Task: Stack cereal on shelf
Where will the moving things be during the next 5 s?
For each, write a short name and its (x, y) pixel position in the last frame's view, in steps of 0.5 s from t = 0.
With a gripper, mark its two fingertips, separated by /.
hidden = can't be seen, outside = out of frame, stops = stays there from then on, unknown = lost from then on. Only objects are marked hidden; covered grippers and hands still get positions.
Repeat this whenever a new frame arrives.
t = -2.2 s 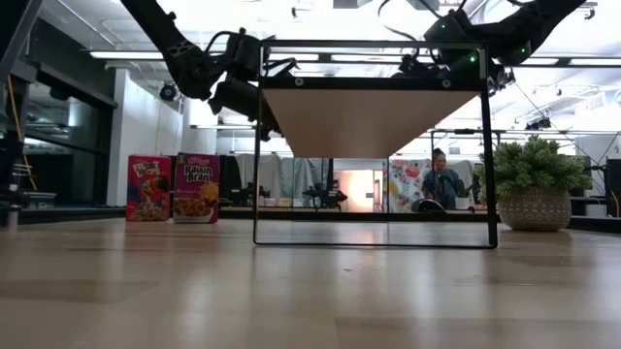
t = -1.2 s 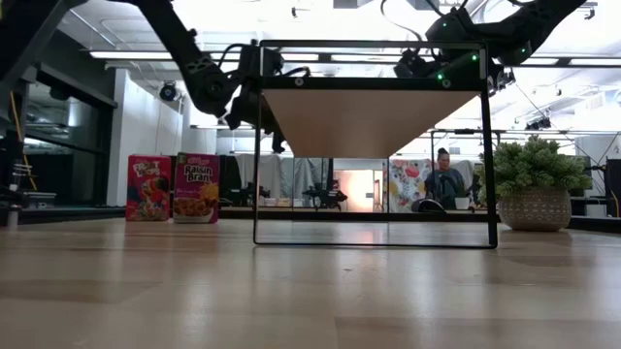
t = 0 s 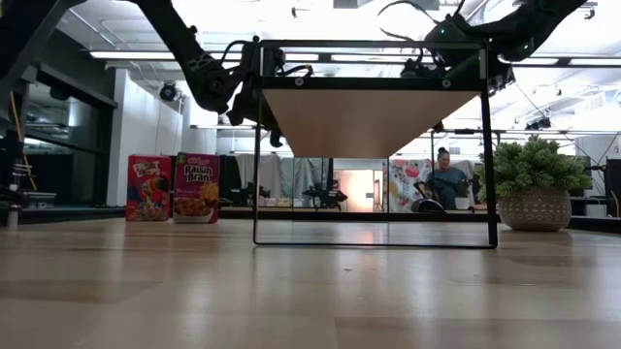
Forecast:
robot's left gripper: (333, 134)/(333, 134) (328, 127)/(328, 127) (334, 124)/(334, 124) (325, 127)/(325, 127) (327, 122)/(327, 122) (328, 117)/(328, 117) (328, 118)/(328, 118) (327, 118)/(327, 118) (330, 128)/(330, 128) (331, 126)/(331, 126) (333, 120)/(333, 120)
robot's right gripper: (385, 132)/(385, 132) (385, 111)/(385, 111) (385, 109)/(385, 109) (387, 114)/(387, 114) (384, 114)/(384, 114) (382, 112)/(382, 112) (386, 111)/(386, 111) (376, 113)/(376, 113) (377, 111)/(377, 111) stops

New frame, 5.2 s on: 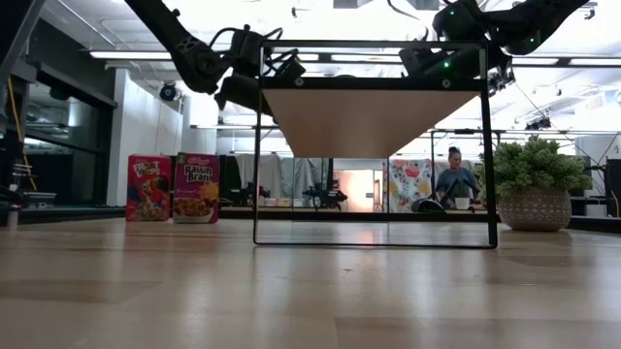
purple Raisin Bran cereal box: (197, 188) (197, 188) (197, 188) (197, 188) (197, 188) (197, 188) (203, 171) (213, 142) (222, 112) (267, 89) (334, 68)
robot's left gripper: (329, 120)/(329, 120) (260, 68)/(260, 67) (212, 110)/(213, 116) (211, 133)/(210, 131) (210, 149)/(212, 146) (204, 158)/(205, 153) (199, 169)/(201, 168) (193, 174)/(195, 173) (209, 128)/(209, 126) (252, 27)/(249, 22) (334, 29)/(331, 26)
robot's right gripper: (379, 108)/(379, 108) (399, 84)/(399, 84) stops

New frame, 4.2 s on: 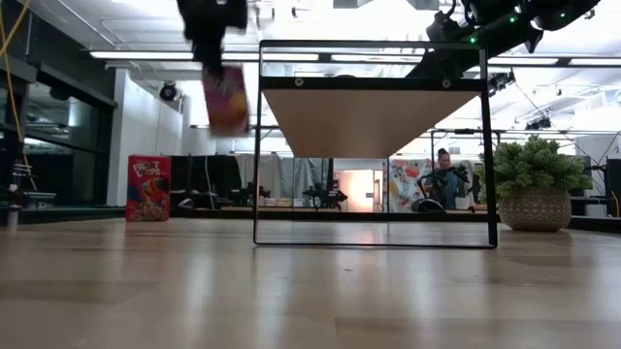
purple Raisin Bran cereal box: (226, 101) (294, 80) (361, 60) (364, 70) (361, 85) (360, 85) (359, 84) (359, 84) (359, 85) (361, 85) (369, 83)
robot's left gripper: (221, 82)/(221, 78) (283, 6)/(280, 1) (349, 47)/(347, 45) (355, 56)/(352, 55) (358, 56)/(356, 56) (323, 12)/(323, 10) (294, 49)/(294, 48) (296, 85)/(296, 85) (325, 111)/(325, 111) (337, 107)/(337, 107) (350, 91)/(350, 91)
robot's right gripper: (400, 85)/(400, 85) (400, 85)/(400, 85) (400, 85)/(400, 85) (400, 86)/(400, 86) (400, 87)/(400, 87) (401, 89)/(401, 89) (407, 102)/(407, 102) (401, 81)/(401, 81) (373, 77)/(373, 77) (376, 95)/(376, 95) (384, 93)/(384, 93)

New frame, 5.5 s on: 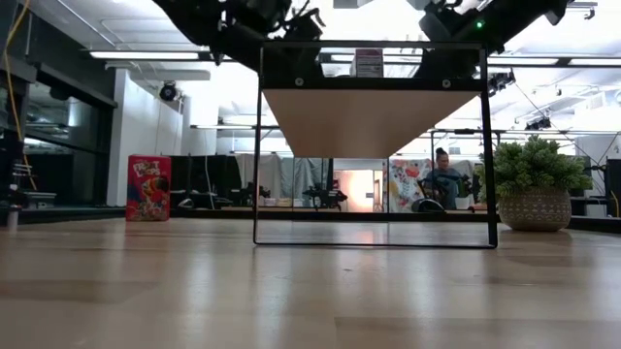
purple Raisin Bran cereal box: (368, 83) (373, 83) (377, 83) stops
robot's left gripper: (344, 100)/(344, 100) (357, 121)/(357, 121) (361, 117)/(361, 117) (354, 120)/(354, 120) (360, 106)/(360, 106) (360, 105)/(360, 105) (347, 104)/(347, 104) (258, 43)/(258, 43) (186, 106)/(190, 110) (150, 150)/(157, 153) (153, 156)/(160, 160)
robot's right gripper: (401, 97)/(401, 97) (401, 100)/(401, 100) (399, 98)/(399, 98) (398, 97)/(398, 97) (396, 95)/(396, 95) (395, 94)/(395, 94) (402, 103)/(402, 103) (411, 105)/(411, 105) stops

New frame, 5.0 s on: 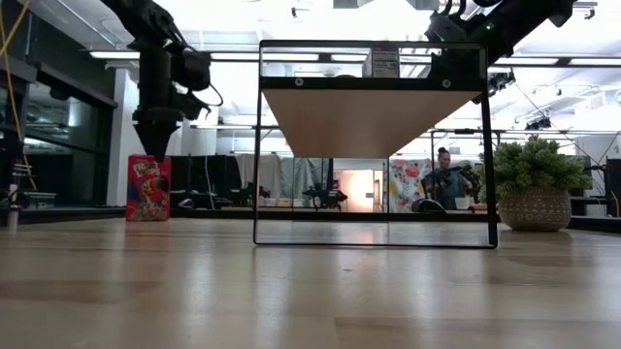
red Froot Loops cereal box: (148, 188) (148, 188) (190, 125) (231, 63) (272, 0) (313, 29) (343, 40) (349, 46) (349, 46) (350, 45) (355, 43)
robot's left gripper: (153, 156)/(160, 160) (148, 172)/(155, 173) (148, 172)/(151, 172) (192, 103)/(196, 98) outside (307, 16)/(301, 7) (334, 22)/(325, 8) outside (264, 26)/(263, 25) (282, 35)/(282, 34) (315, 60)/(315, 60)
robot's right gripper: (411, 106)/(411, 106) (411, 106)/(411, 106) (411, 106)/(411, 106) (410, 105)/(410, 105) (409, 104)/(409, 104) (408, 102)/(408, 102) (408, 102)/(408, 102) (408, 102)/(408, 102) (416, 98)/(416, 98) (393, 60)/(393, 60) (384, 64)/(384, 64)

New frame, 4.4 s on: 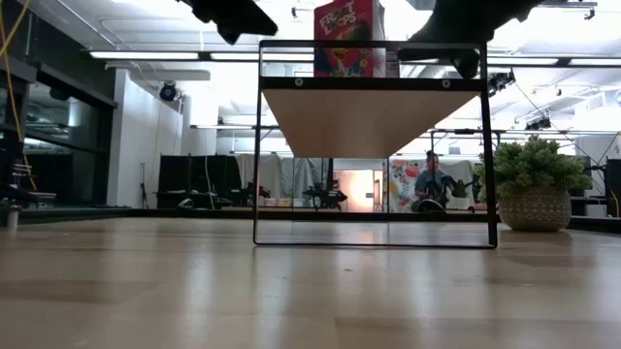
red Froot Loops cereal box: (349, 46) (354, 44) (358, 42) (362, 41) (366, 40) (370, 40) (373, 40) (379, 41) (388, 42) stops
robot's left gripper: (273, 31)/(273, 31) (307, 59)/(307, 59) (326, 82)/(326, 82) (333, 69)/(333, 69) (331, 69)/(331, 69) (339, 94)/(339, 94) (343, 84)/(343, 84) (347, 78)/(347, 78) (361, 92)/(361, 92) stops
robot's right gripper: (399, 57)/(399, 57) (383, 66)/(383, 66) (385, 54)/(385, 54) (388, 29)/(388, 29) (393, 56)/(393, 56) (409, 70)/(409, 70) (410, 85)/(410, 85) (408, 90)/(408, 90) (408, 89)/(408, 89) (408, 83)/(408, 83) (412, 78)/(412, 78)

